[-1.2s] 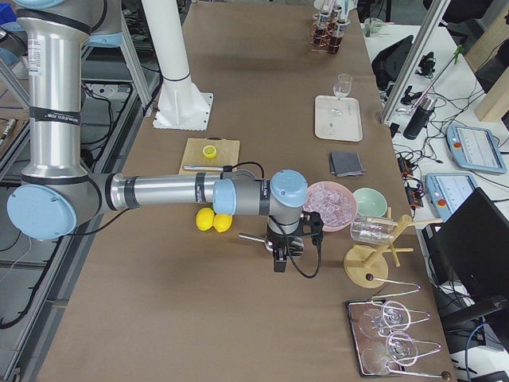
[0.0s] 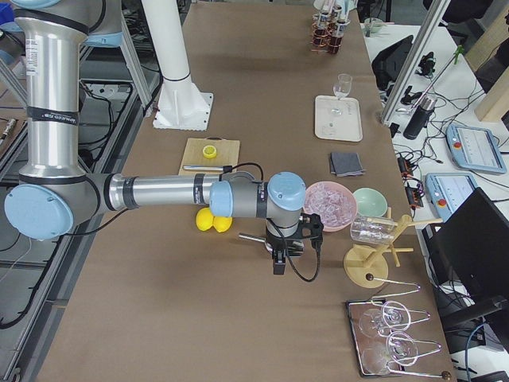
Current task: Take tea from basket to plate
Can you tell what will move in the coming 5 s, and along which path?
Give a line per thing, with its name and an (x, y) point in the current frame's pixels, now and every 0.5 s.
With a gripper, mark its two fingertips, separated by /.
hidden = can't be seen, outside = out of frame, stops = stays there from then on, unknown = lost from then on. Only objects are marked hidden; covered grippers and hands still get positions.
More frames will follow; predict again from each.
tea bottle: (321, 29) (321, 29) (321, 29) (321, 29) (321, 29) (321, 29) (321, 29) (321, 29) (320, 27) (319, 23) (317, 18)
robot's left gripper: outside/(270, 6) outside/(270, 6) outside/(269, 6) outside/(278, 4) outside outside outside outside outside outside outside
robot's right gripper: (277, 242)/(277, 270) (278, 241)/(278, 269) (278, 241)/(278, 269) (278, 241)/(278, 269) (278, 242)/(278, 270) (277, 243)/(277, 270) (276, 243)/(277, 271) (277, 242)/(278, 270) (285, 235)/(288, 262) (292, 213)/(301, 238) (288, 177)/(303, 197)

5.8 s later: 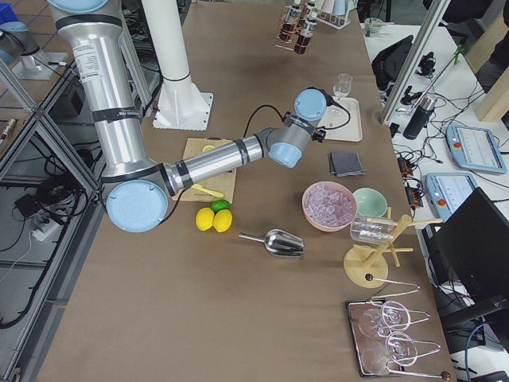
copper wire basket: (296, 28) (285, 56) (274, 82) (271, 89) (269, 95) stops
tea bottle: (305, 33) (296, 63) (286, 91) (283, 98) (280, 104) stops
tea bottle: (289, 22) (278, 50) (267, 78) (264, 85) (261, 91) stops
tea bottle: (305, 17) (296, 46) (286, 73) (284, 80) (282, 85) (282, 82) stops
robot's left gripper: outside (294, 18)/(298, 17) (284, 42)/(289, 41) (276, 52)/(281, 50) (276, 55)/(281, 53) stops
robot's right gripper: (291, 127)/(312, 139) (296, 114)/(319, 122) (295, 114)/(317, 119) (286, 107)/(308, 109) (285, 97)/(306, 100) (284, 96)/(305, 99) (282, 95)/(304, 99) (278, 91)/(299, 94) (274, 86)/(294, 90) (278, 84)/(297, 88) (276, 82)/(295, 86)

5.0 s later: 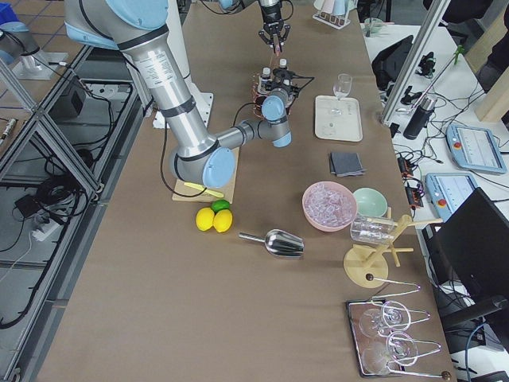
copper wire basket: (272, 93) (272, 91) (272, 89) (272, 88) (272, 88) (273, 89) (280, 81) (286, 73) (295, 64) (308, 52) (321, 40)
tea bottle: (281, 102) (281, 100) (281, 98) (281, 95) (283, 91) (285, 86) (313, 86) (341, 85) (359, 88) (353, 97) (346, 106)
tea bottle: (264, 90) (264, 88) (265, 86) (265, 85) (266, 86) (267, 87) (273, 78) (279, 69) (287, 59) (301, 47) (315, 34)
tea bottle: (281, 81) (281, 80) (282, 79) (282, 78) hidden hidden hidden hidden (305, 53) (318, 42) (330, 30)
robot's left gripper: (275, 56)/(280, 55) (276, 51)/(280, 50) (276, 49)/(281, 48) (276, 50)/(281, 49) (275, 51)/(280, 50) (275, 52)/(279, 51) (274, 52)/(279, 51) (282, 40)/(287, 39) (297, 22)/(302, 21) outside outside
robot's right gripper: (276, 82)/(295, 86) (276, 81)/(295, 85) (278, 79)/(294, 82) (282, 77)/(292, 79) (284, 75)/(291, 77) (292, 61)/(299, 63) (304, 39)/(311, 42) (339, 36)/(347, 39) (374, 58)/(381, 61) (363, 77)/(369, 80) (352, 90)/(357, 93)

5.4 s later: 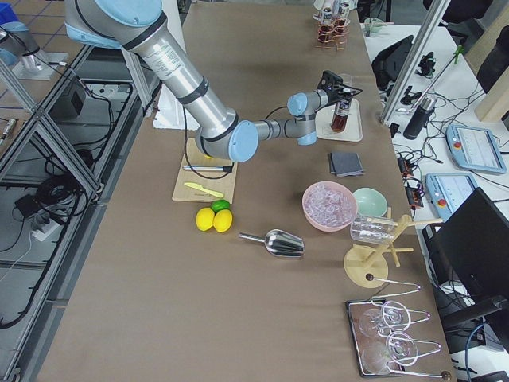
robot's right gripper: (348, 90)/(354, 93) (346, 89)/(351, 93) (344, 90)/(349, 94) (342, 91)/(347, 94) (341, 91)/(348, 96) (341, 85)/(356, 94) (357, 83)/(375, 92) (352, 113)/(369, 126) (321, 143)/(330, 163) (295, 170)/(293, 193) (275, 222)/(269, 246)

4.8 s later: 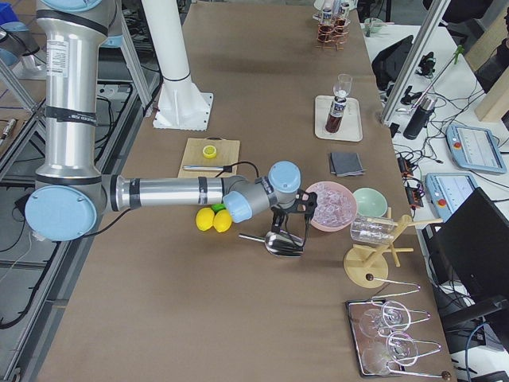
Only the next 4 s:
robot's right gripper: (283, 203)/(278, 227) (259, 255)/(256, 282) (265, 251)/(261, 277) (279, 237)/(274, 263) (277, 238)/(272, 264) (276, 239)/(271, 265) (279, 238)/(274, 264) stops

